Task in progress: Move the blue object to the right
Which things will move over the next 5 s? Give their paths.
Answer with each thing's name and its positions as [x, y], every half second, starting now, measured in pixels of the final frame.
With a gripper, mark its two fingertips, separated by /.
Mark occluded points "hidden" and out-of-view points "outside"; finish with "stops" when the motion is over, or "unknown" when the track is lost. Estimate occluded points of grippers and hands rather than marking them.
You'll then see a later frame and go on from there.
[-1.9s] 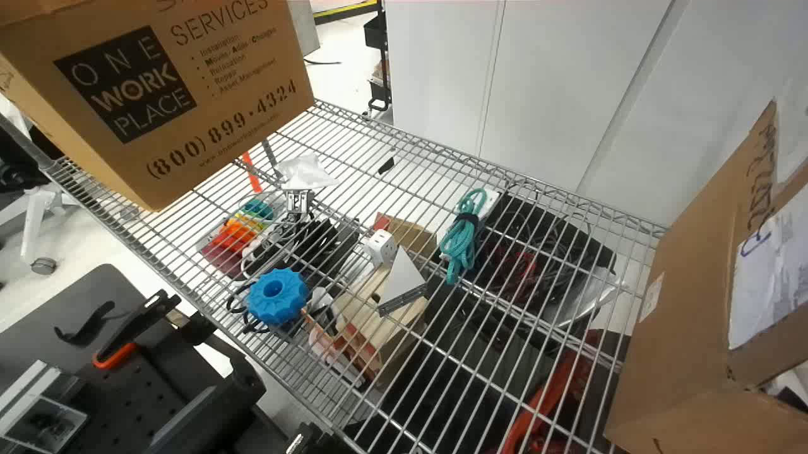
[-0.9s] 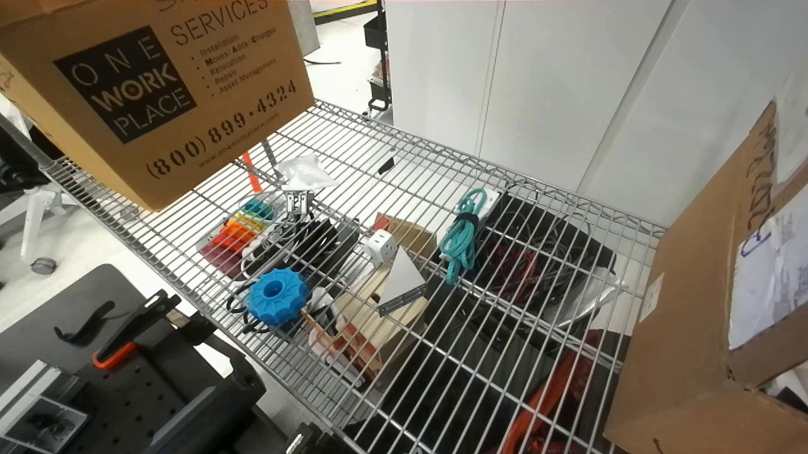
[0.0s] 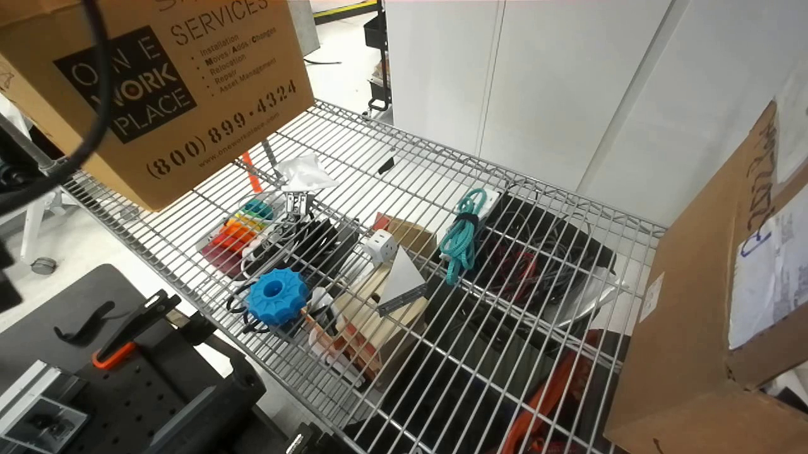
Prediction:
gripper: outside [177, 253]/[103, 221] [216, 247]/[140, 222] [216, 247]/[140, 222] [216, 249]/[140, 224] [273, 270]/[198, 250] [314, 284]/[247, 269] [318, 287]/[257, 275] [321, 299]/[264, 286] [307, 294]/[264, 283] [306, 286]/[263, 277]

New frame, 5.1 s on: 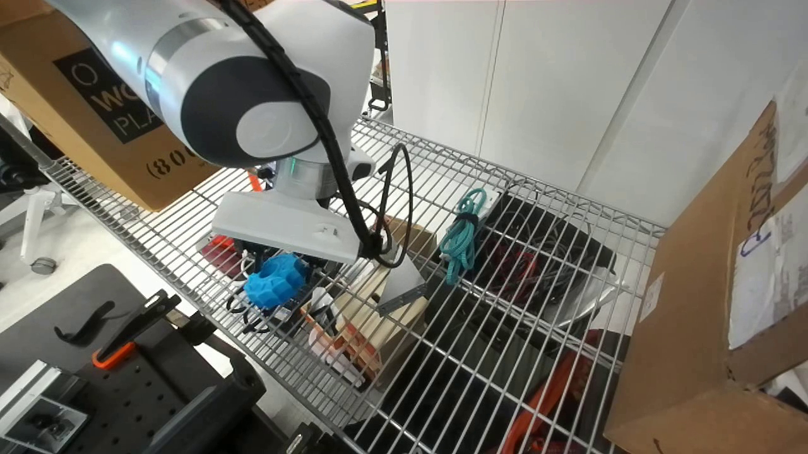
blue plastic gear: [276, 280] [285, 257] [337, 250] [425, 240] [398, 269] [346, 316] [328, 361] [344, 396] [374, 383] [391, 383] [409, 384]
gripper: [305, 279]/[261, 270] [315, 256]/[267, 245] [373, 249]/[323, 238] [462, 241]/[409, 231] [440, 267]/[392, 255] [381, 319]/[338, 302] [360, 368]/[321, 344] [383, 404]/[342, 371] [412, 386]/[369, 354] [432, 392]/[388, 358] [443, 395]/[384, 350]

